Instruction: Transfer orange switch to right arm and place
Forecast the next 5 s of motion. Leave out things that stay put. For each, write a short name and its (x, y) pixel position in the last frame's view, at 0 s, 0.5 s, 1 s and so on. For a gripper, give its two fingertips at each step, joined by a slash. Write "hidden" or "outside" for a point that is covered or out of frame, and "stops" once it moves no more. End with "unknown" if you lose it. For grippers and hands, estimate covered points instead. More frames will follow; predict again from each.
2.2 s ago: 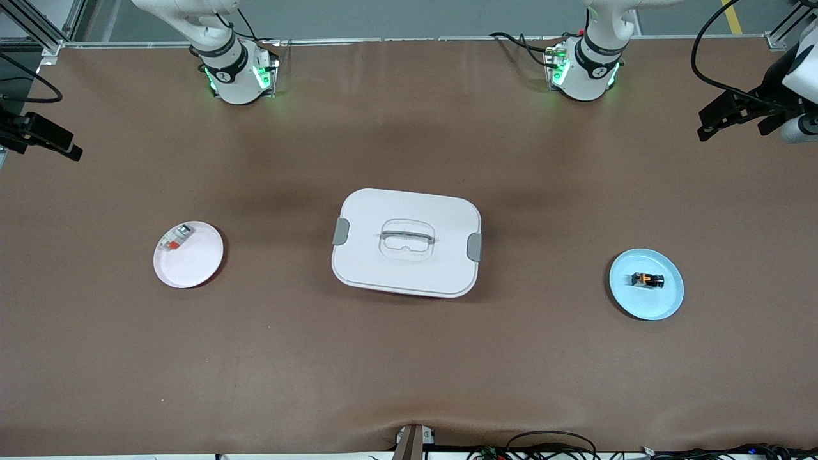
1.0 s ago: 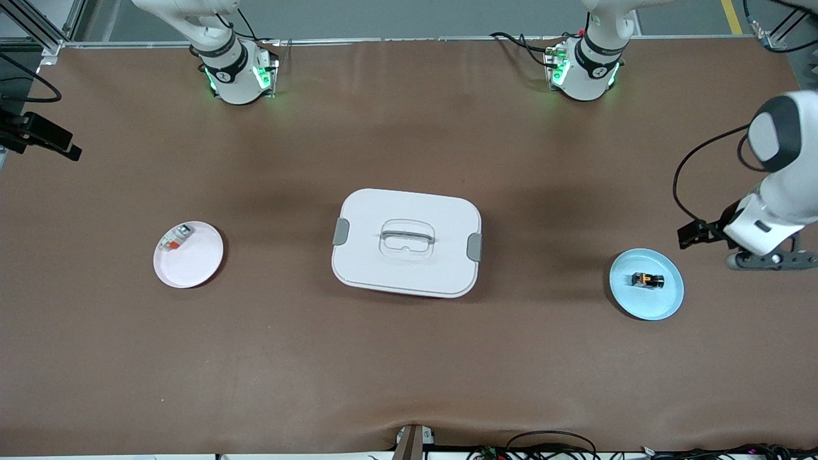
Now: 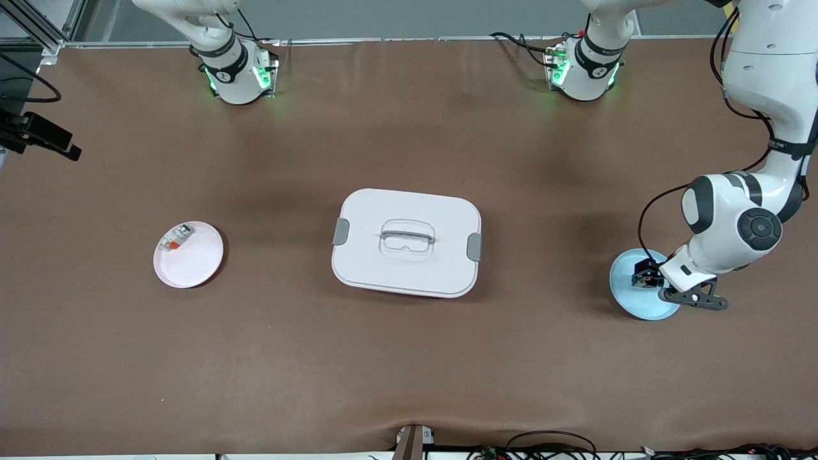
orange and black switch: (648, 280) (648, 280) (648, 280) (648, 280) (664, 283) (682, 287) (648, 279) (612, 271) (564, 255) (500, 231) (444, 214)
robot's left gripper: (641, 279)/(678, 285) (630, 278)/(665, 284) (628, 278)/(663, 283) (629, 277)/(661, 282) (643, 284)/(671, 288) (672, 286)/(705, 291) (670, 281)/(702, 283) (620, 276)/(649, 269) (554, 257)/(578, 243) (489, 234)/(510, 214) (431, 221)/(447, 196)
robot's right gripper: (27, 149)/(78, 155) (25, 148)/(75, 155) (23, 148)/(74, 155) (22, 148)/(73, 155) (22, 148)/(73, 155) (22, 148)/(73, 155) (34, 152)/(86, 157) (72, 162)/(124, 162) (154, 151)/(205, 149) (280, 144)/(326, 141) (355, 144)/(394, 142)

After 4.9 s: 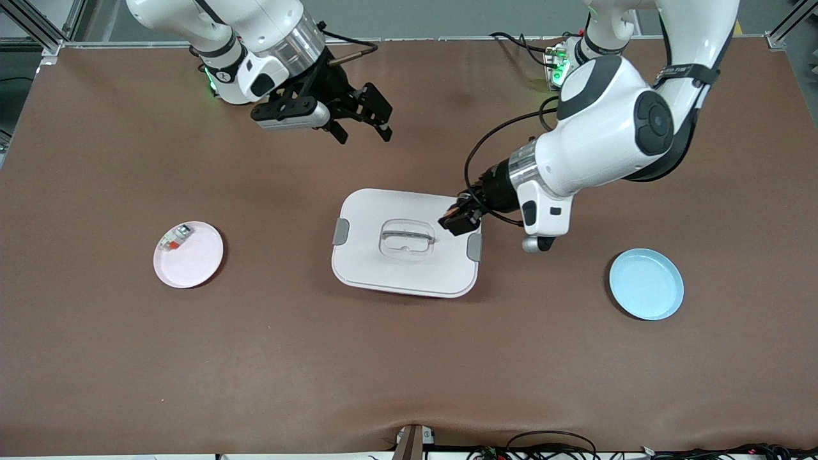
orange and black switch: (452, 217) (419, 204) (401, 196) (397, 195) (396, 195) (395, 195) (378, 199) (306, 213) (226, 231) (205, 241) (183, 250)
robot's left gripper: (441, 223)/(459, 199) (408, 212)/(422, 185) (388, 203)/(402, 175) (386, 203)/(401, 175) (387, 204)/(401, 176) (386, 204)/(400, 176) (392, 212)/(410, 175) (467, 253)/(480, 215) (558, 281)/(581, 249) (649, 259)/(689, 237) (714, 197)/(770, 185)
robot's right gripper: (347, 140)/(388, 138) (365, 151)/(399, 152) (374, 175)/(407, 180) (383, 188)/(416, 194) (388, 193)/(419, 197) (398, 196)/(415, 198) (389, 197)/(406, 199) (307, 209)/(325, 205) (189, 238)/(206, 224) (142, 262)/(154, 244) (164, 264)/(173, 249)

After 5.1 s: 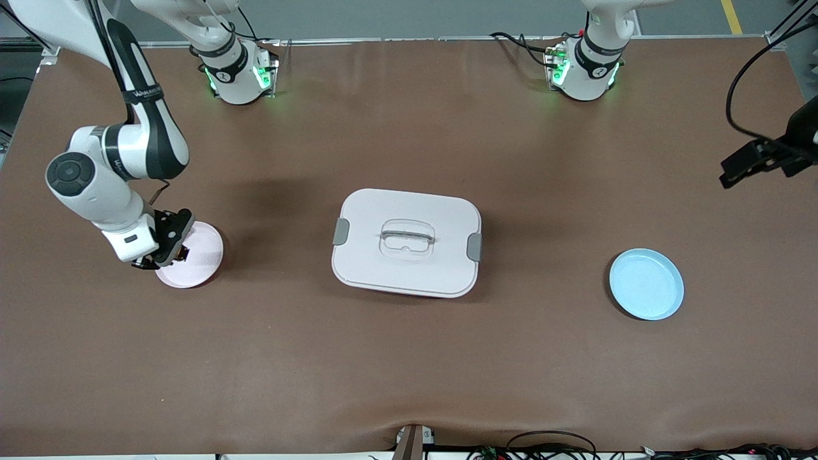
orange and black switch: (179, 252) (189, 249) (198, 248) stops
robot's left gripper: (724, 185)/(780, 174) (737, 159)/(797, 152) (736, 159)/(792, 152) (732, 160)/(787, 154) (722, 164)/(776, 158) (715, 166)/(770, 161) stops
robot's right gripper: (167, 263)/(176, 247) (175, 261)/(183, 246) (190, 258)/(196, 243) (194, 255)/(200, 241) (196, 255)/(202, 241) (196, 256)/(202, 241) (190, 262)/(203, 232) (177, 258)/(199, 231) (166, 252)/(199, 240) (164, 257)/(198, 255) (151, 260)/(187, 261)

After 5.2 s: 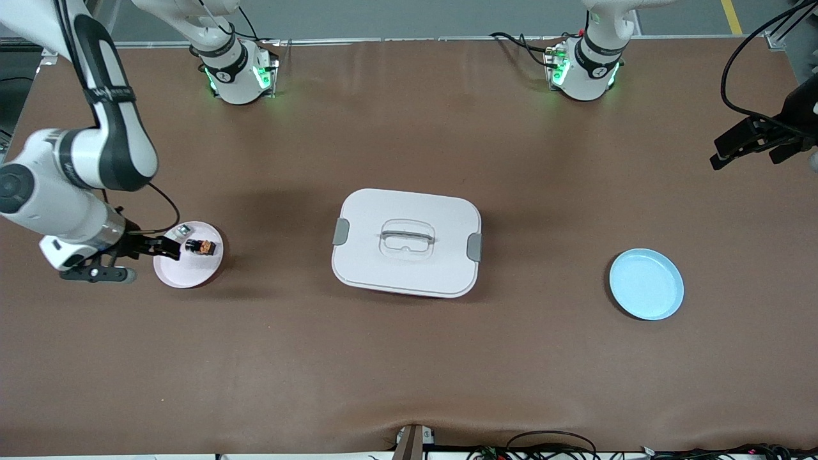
robot's right gripper: (137, 255)/(175, 256) (104, 253)/(147, 254) (74, 247)/(123, 247) (64, 237)/(115, 237) (63, 232)/(115, 232) (45, 212)/(100, 213) (40, 202)/(95, 203) (45, 195)/(97, 195) (41, 195)/(94, 195) stops

